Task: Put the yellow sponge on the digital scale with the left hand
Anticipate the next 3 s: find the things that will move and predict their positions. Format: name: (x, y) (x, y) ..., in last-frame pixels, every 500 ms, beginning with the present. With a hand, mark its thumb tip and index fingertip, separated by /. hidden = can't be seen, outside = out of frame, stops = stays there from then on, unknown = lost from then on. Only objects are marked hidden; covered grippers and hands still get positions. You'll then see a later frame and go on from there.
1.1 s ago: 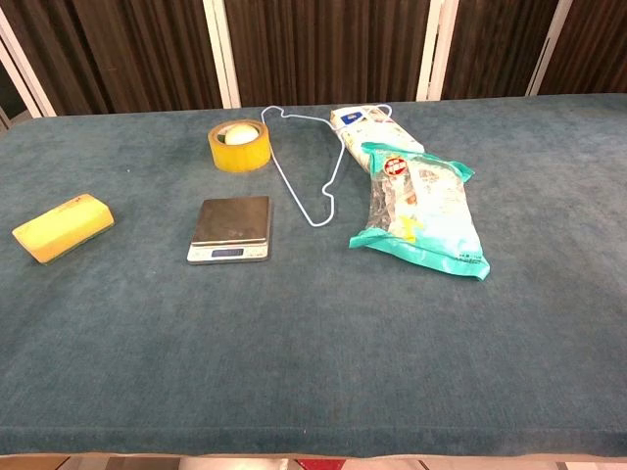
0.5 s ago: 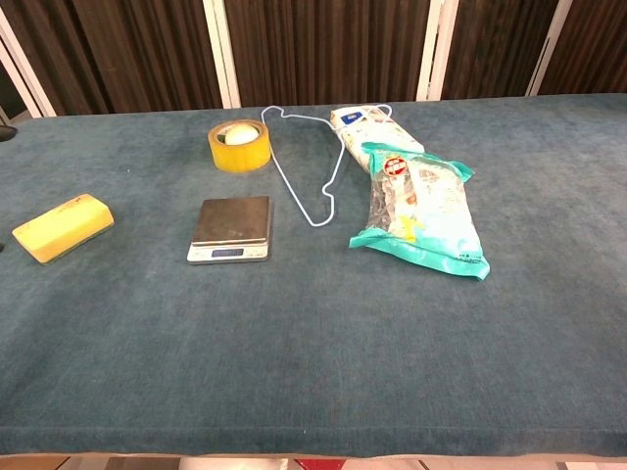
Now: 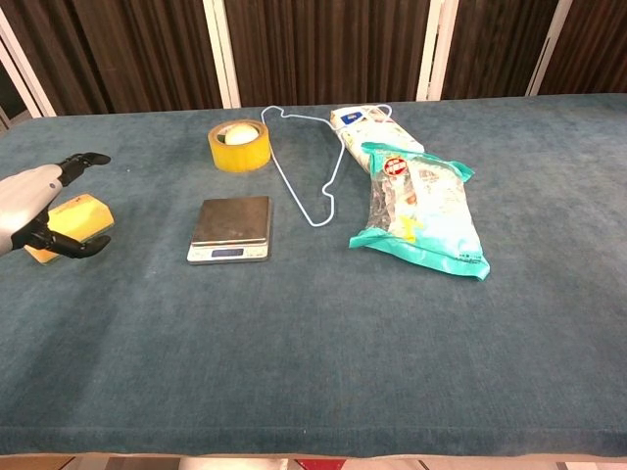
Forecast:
yellow sponge: (64, 228) (64, 228) (59, 231) (108, 196) (187, 178) (217, 200) (219, 208)
left robot hand: (109, 238)/(110, 160) (83, 247)/(78, 176) (76, 247)/(72, 193) (123, 210)/(121, 168) (201, 194)/(199, 150) (229, 221)/(229, 170) (232, 225)/(232, 164)

